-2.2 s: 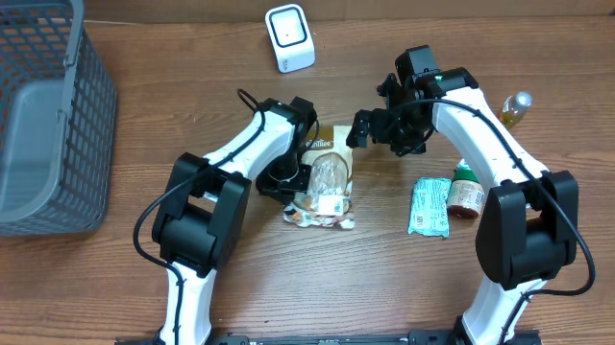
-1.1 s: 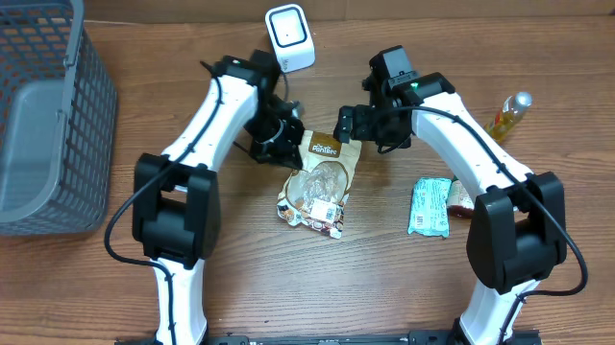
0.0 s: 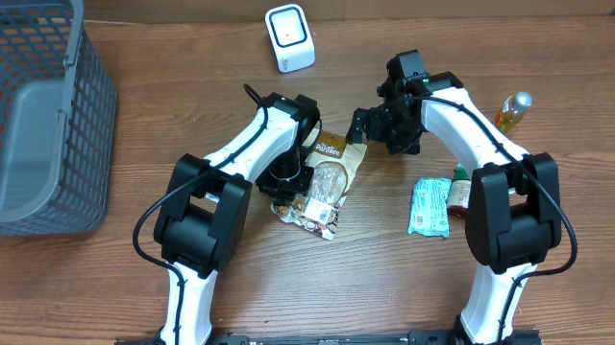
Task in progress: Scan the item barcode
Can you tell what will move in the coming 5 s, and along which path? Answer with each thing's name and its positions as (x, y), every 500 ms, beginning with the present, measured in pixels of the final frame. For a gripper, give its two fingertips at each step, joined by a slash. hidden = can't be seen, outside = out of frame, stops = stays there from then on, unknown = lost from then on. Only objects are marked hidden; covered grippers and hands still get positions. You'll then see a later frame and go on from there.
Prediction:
tan snack pouch with clear window: (320, 183) (321, 180) (319, 180) (309, 185) (304, 188) (301, 190) (299, 191) (299, 191) (299, 191) (296, 191) (291, 190)
robot's left gripper: (285, 204)/(287, 205) (276, 192)/(280, 192) (277, 190)/(281, 191) (276, 190)/(280, 191) (276, 190)/(280, 191) (281, 174)/(281, 174) (259, 175)/(260, 175) (255, 205)/(255, 205) stops
robot's right gripper: (348, 139)/(386, 149) (335, 148)/(370, 156) (333, 157)/(367, 164) (324, 166)/(352, 176) (323, 166)/(350, 176) (322, 166)/(350, 176) (322, 166)/(350, 176) (322, 166)/(350, 176) (321, 167)/(349, 177) (305, 175)/(335, 183) (298, 177)/(321, 182)

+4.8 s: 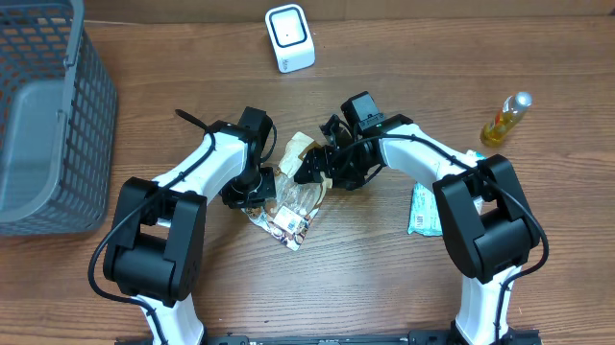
tan snack pouch with clear window: (293, 191) (289, 188) (286, 185) (286, 178) (287, 175) (287, 172) (287, 173) (288, 177) (294, 185) (300, 192) (304, 198)
robot's left gripper: (256, 206)/(258, 205) (256, 206)/(258, 205) (256, 206)/(258, 205) (256, 205)/(258, 205) (256, 205)/(258, 205) (256, 204)/(258, 203) (254, 202)/(257, 202) (254, 198)/(257, 198) (255, 184)/(256, 184) (255, 181)/(256, 180) (255, 220)/(259, 219)
robot's right gripper: (298, 180)/(325, 185) (297, 177)/(318, 181) (297, 178)/(310, 181) (280, 167)/(307, 170) (285, 165)/(306, 167) (314, 148)/(344, 159) (304, 116)/(305, 116) (307, 155)/(307, 155) (326, 187)/(326, 187) (325, 179)/(327, 179) (323, 162)/(349, 164)

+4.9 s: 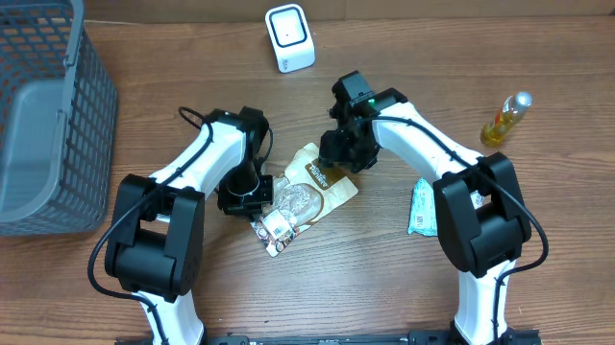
tan snack pouch with clear window: (304, 197) (304, 200) (305, 203) (299, 200) (296, 199) (293, 198) (290, 197) (291, 192) (294, 169) (291, 170) (295, 166)
robot's left gripper: (255, 220)/(258, 220) (256, 214)/(262, 213) (256, 214)/(261, 213) (256, 213)/(261, 212) (256, 213)/(261, 212) (259, 202)/(259, 202) (183, 126)/(206, 120) (127, 137)/(175, 118) stops
robot's right gripper: (322, 164)/(345, 165) (318, 169)/(346, 169) (310, 182)/(330, 183) (302, 184)/(307, 185) (299, 183)/(302, 183) (299, 182)/(300, 182) (299, 181)/(299, 182) (300, 184)/(300, 184) (303, 157)/(303, 157) stops

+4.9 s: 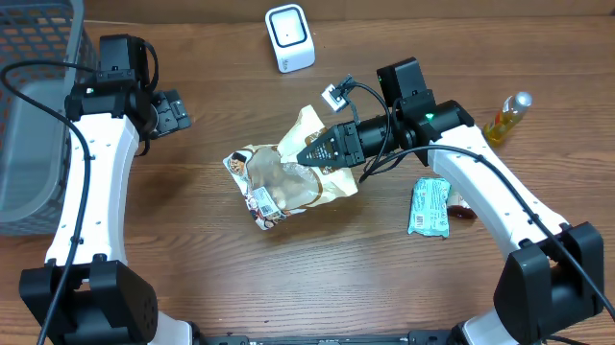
tan snack pouch with clear window: (289, 172) (316, 146) (335, 64) hidden hidden hidden (274, 2) (273, 3) (271, 4) (271, 8) (272, 9)
robot's right gripper: (301, 160)/(301, 160) (318, 159)/(318, 159) (337, 58)/(337, 58) (299, 25)/(299, 25) (289, 6)/(289, 6) (285, 11)/(285, 11) (282, 29)/(282, 29) (280, 38)/(280, 38) stops

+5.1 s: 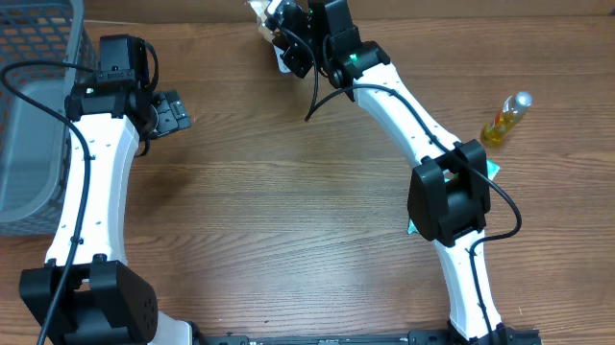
tan snack pouch with clear window: (272, 10) (323, 59) (338, 146) (347, 199) stops
robot's right gripper: (279, 39)/(279, 39) (311, 75)/(311, 75) (338, 168)/(338, 168) (346, 158)/(388, 146) (345, 137)/(390, 133) stops

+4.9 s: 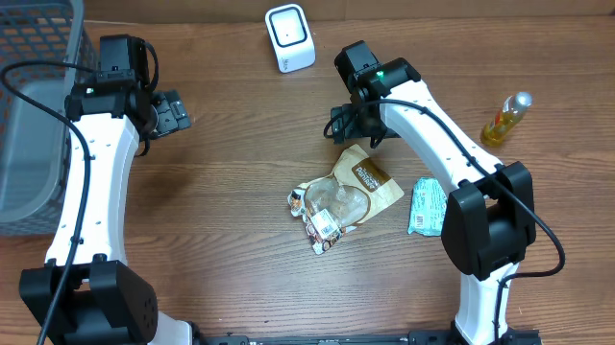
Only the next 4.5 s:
robot's right gripper: (344, 135)/(389, 131) (333, 85)/(381, 84) (347, 52)/(403, 54) (390, 32)/(454, 38) (549, 22)/outside (550, 88)/outside (550, 182)/outside (509, 196)/(575, 216) (481, 185)/(539, 202) (444, 192)/(491, 203)

